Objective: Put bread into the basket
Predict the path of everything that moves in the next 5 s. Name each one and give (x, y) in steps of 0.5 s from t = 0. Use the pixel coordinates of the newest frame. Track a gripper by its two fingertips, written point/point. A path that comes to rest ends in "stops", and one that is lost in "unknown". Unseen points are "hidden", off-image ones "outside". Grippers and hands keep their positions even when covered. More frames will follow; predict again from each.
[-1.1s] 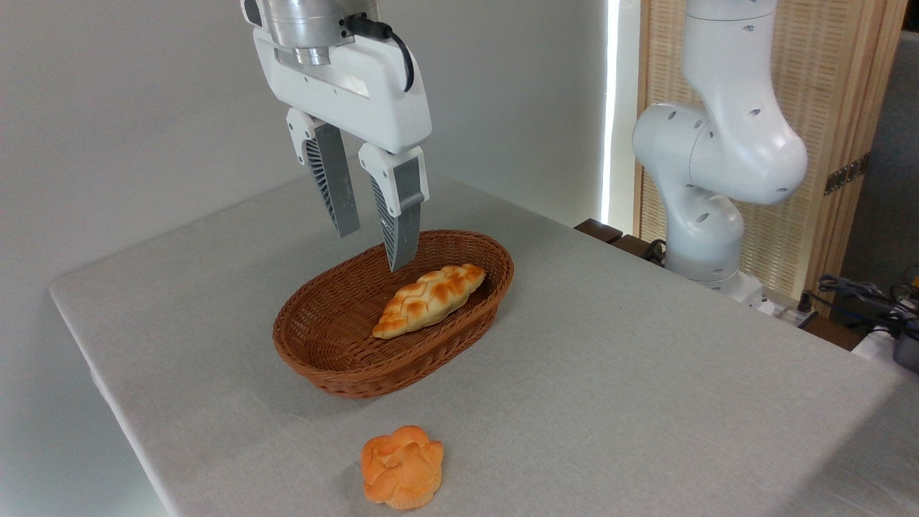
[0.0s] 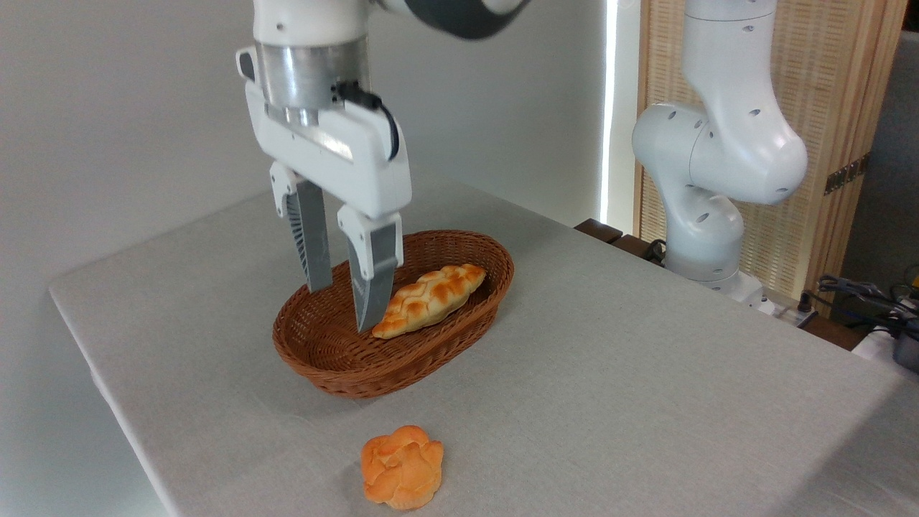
round orange bread roll: (402, 468) (402, 468) (401, 468) (398, 469) (395, 469) (384, 442) (369, 396) (354, 350) (347, 331) stops
white robot gripper with grey fingers: (320, 287)/(369, 329) (340, 369)/(389, 411) (367, 430)/(415, 475) (376, 450)/(416, 488) (377, 453)/(405, 476) (369, 427)/(391, 445) (354, 383)/(375, 402) (339, 339)/(360, 359) (326, 287)/(354, 316) (314, 230)/(355, 273) (325, 222)/(367, 265)

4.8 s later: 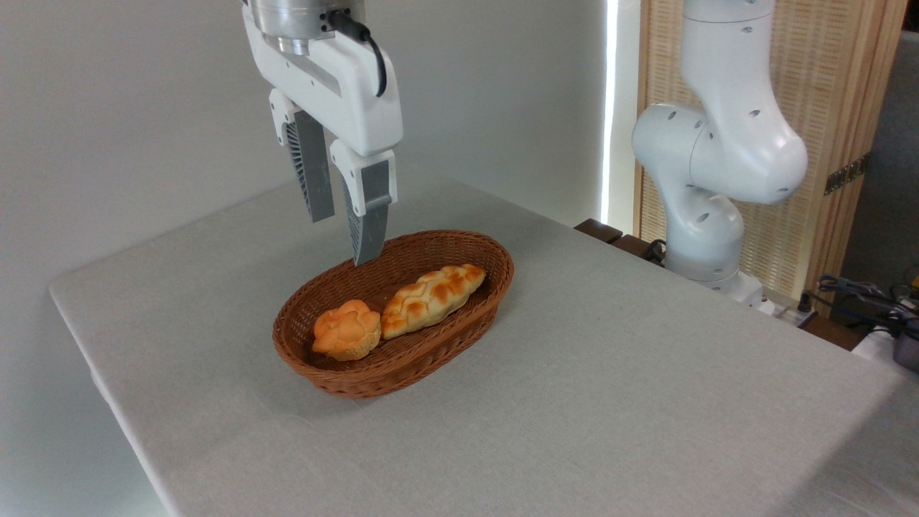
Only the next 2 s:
white robot gripper with grey fingers: (323, 218)/(366, 261) (329, 228)/(369, 270) (345, 237)/(388, 274) (340, 239)/(386, 275) (339, 243)/(385, 280)

